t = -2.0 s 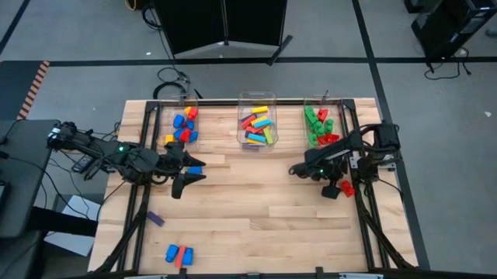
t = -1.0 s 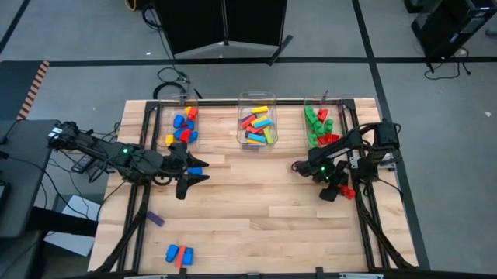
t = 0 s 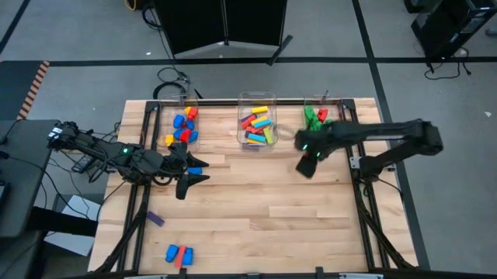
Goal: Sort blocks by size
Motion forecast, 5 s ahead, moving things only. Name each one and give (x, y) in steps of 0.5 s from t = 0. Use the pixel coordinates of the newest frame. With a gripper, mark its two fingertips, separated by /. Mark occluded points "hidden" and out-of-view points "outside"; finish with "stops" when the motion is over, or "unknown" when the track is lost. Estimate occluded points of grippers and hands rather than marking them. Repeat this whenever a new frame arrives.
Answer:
robot's left gripper: (209, 166)/(210, 178) (210, 165)/(211, 177) (210, 165)/(211, 177) (211, 164)/(211, 175) (210, 158)/(212, 170) (207, 160)/(209, 172) (204, 168)/(206, 180) (197, 166)/(199, 177) (196, 165)/(199, 175) (197, 176)/(200, 186) (196, 178)/(198, 184)
robot's right gripper: (303, 165)/(307, 159) (319, 122)/(326, 120) (321, 126)/(330, 123) (322, 120)/(331, 118) (309, 133)/(314, 127) (302, 173)/(303, 166) (290, 178)/(291, 171) (287, 180)/(288, 174) stops

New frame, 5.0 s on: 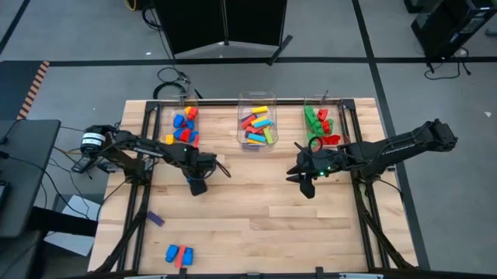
blue toy block: (192, 177) (207, 177) hidden (179, 123) hidden (182, 118) stops
robot's left gripper: (196, 178)/(198, 184) (214, 174)/(217, 180) (214, 146)/(217, 151) (190, 125)/(194, 129) (178, 125)/(183, 128) (176, 127)/(182, 131) (176, 120)/(185, 126) (175, 122)/(185, 127) (166, 150)/(173, 155) (170, 165)/(173, 174) (165, 178)/(163, 190)
robot's right gripper: (286, 180)/(287, 174) (286, 180)/(287, 174) (286, 177)/(286, 171) (284, 168)/(286, 163) (284, 161)/(286, 155) (283, 158)/(285, 152) (283, 156)/(285, 151) (283, 157)/(285, 152) (283, 157)/(285, 151) (282, 160)/(285, 155) (283, 161)/(285, 157)

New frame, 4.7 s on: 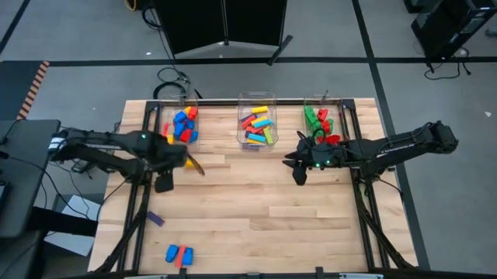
robot's left gripper: (169, 170)/(170, 180) (166, 184)/(164, 196) (167, 198)/(163, 210) (163, 216)/(157, 228) (156, 216)/(151, 227) (155, 216)/(152, 221) (157, 217)/(156, 223) (188, 205)/(188, 211) (225, 156)/(227, 162) (249, 119)/(250, 124) (257, 110)/(259, 116)

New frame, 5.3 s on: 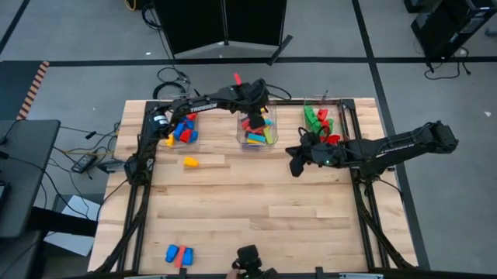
robot's left gripper: (255, 105)/(258, 111) (258, 107)/(260, 112) (257, 104)/(261, 113) (259, 103)/(263, 113) (255, 111)/(259, 120) (237, 118)/(241, 127) (218, 126)/(223, 135) (198, 149)/(198, 160) (198, 159)/(194, 170) (194, 156)/(191, 166) (193, 159)/(191, 167)

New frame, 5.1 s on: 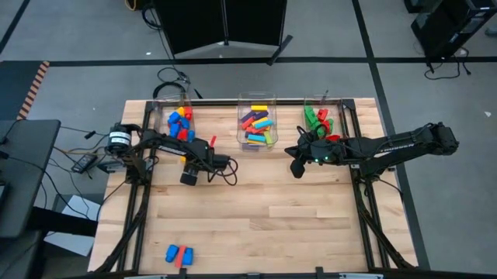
yellow toy block: (187, 160) (176, 190) (198, 227) (207, 236) (207, 236) (207, 236) hidden hidden hidden hidden hidden
robot's left gripper: (193, 160)/(191, 167) (197, 164)/(197, 166) (213, 167)/(213, 170) (228, 170)/(231, 180) (213, 178)/(223, 185) (203, 205)/(214, 210) (196, 228)/(209, 229) (203, 234)/(216, 233) (205, 237)/(217, 235) (208, 234)/(215, 234) (194, 187)/(201, 187)
robot's right gripper: (285, 151)/(285, 150) (285, 151)/(285, 150) (285, 151)/(285, 150) (284, 157)/(284, 156) (284, 161)/(285, 160) stops

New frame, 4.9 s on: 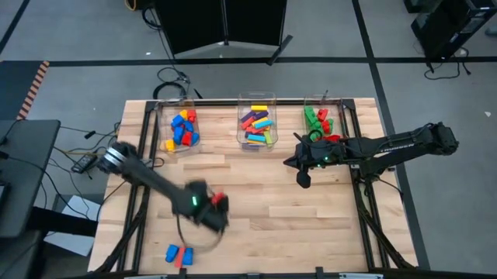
robot's left gripper: (202, 204)/(210, 203) (174, 133)/(181, 133) (181, 119)/(187, 120) (183, 125)/(193, 129) (180, 120)/(192, 124) (176, 138)/(190, 140) (186, 181)/(199, 184) (181, 227)/(194, 234) (166, 249)/(178, 257) stops
robot's right gripper: (284, 164)/(284, 163) (281, 160)/(281, 159) (282, 144)/(282, 143) (282, 144)/(282, 143) (282, 143)/(282, 143) (280, 149)/(281, 148) (281, 156)/(281, 155) stops

